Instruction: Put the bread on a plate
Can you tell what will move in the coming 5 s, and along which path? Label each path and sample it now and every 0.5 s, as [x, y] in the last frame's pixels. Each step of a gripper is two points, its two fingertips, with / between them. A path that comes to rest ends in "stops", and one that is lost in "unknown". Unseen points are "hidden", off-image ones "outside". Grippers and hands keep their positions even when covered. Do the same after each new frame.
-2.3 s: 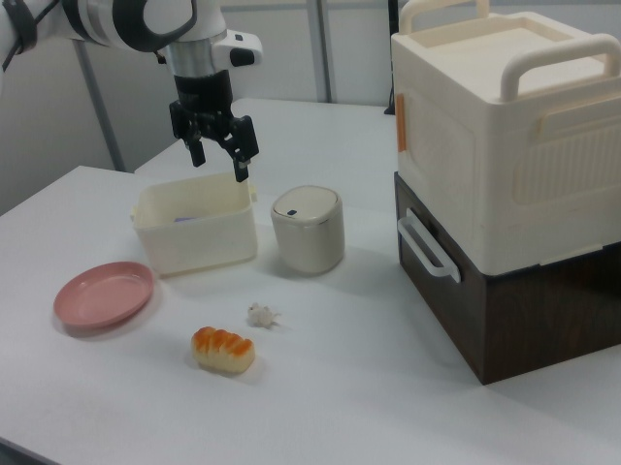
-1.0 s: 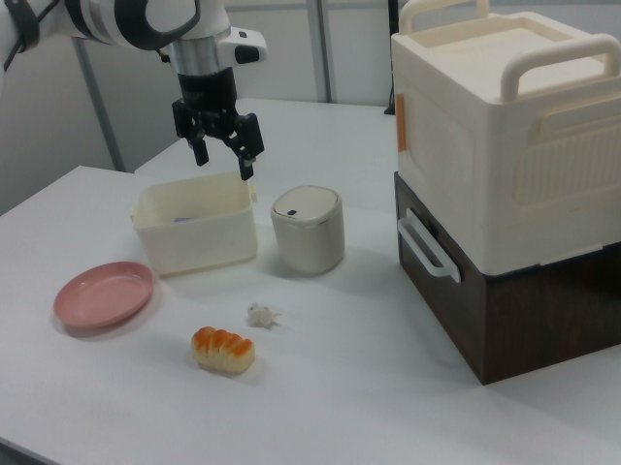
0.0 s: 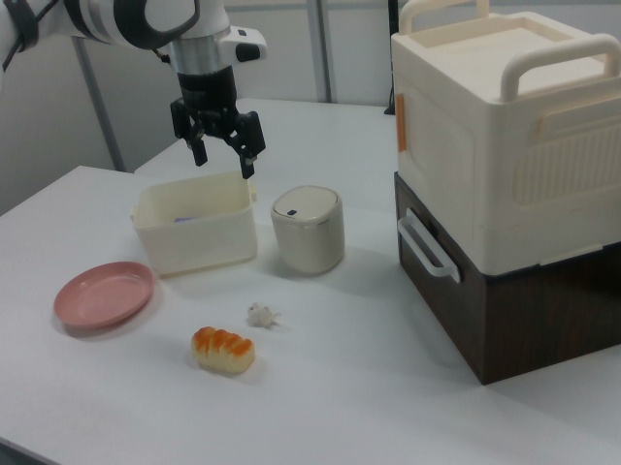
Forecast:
golden bread roll: [223, 350] [223, 350] [223, 350] [223, 350] [223, 350] [223, 350] [223, 350] [223, 350] [223, 350] [223, 350] [218, 336]
gripper: [248, 176]/[205, 166] [248, 176]/[203, 167] [235, 197]/[186, 195] [224, 221]/[175, 225] [222, 234]/[173, 242] [217, 258]/[169, 276] [223, 292]/[175, 315] [237, 318]/[193, 344] [247, 335]/[204, 362] [247, 334]/[206, 361] [240, 344]/[213, 363]

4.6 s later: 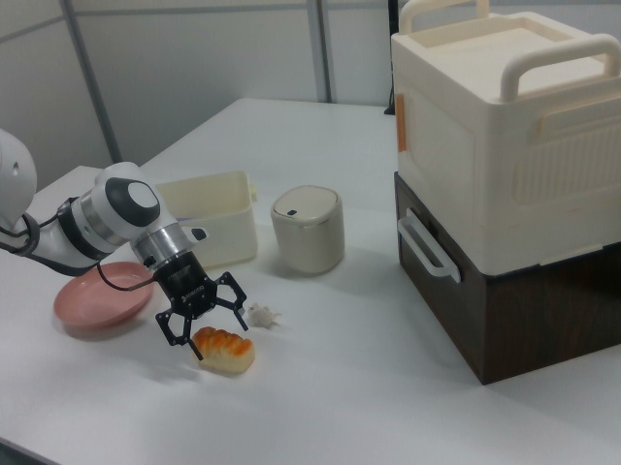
golden bread roll: [223, 350] [216, 333] [210, 315] [183, 297] [140, 276] [104, 261] [108, 276] [111, 291] stops
gripper: [246, 332]/[205, 359] [240, 346]/[215, 363] [230, 333]/[221, 340] [183, 281]/[176, 285] [123, 265]/[116, 268] [102, 265]/[97, 266] [95, 290]/[90, 292] [113, 289]/[88, 297] [170, 246]/[138, 254] [212, 235]/[171, 247] [233, 190]/[189, 188]

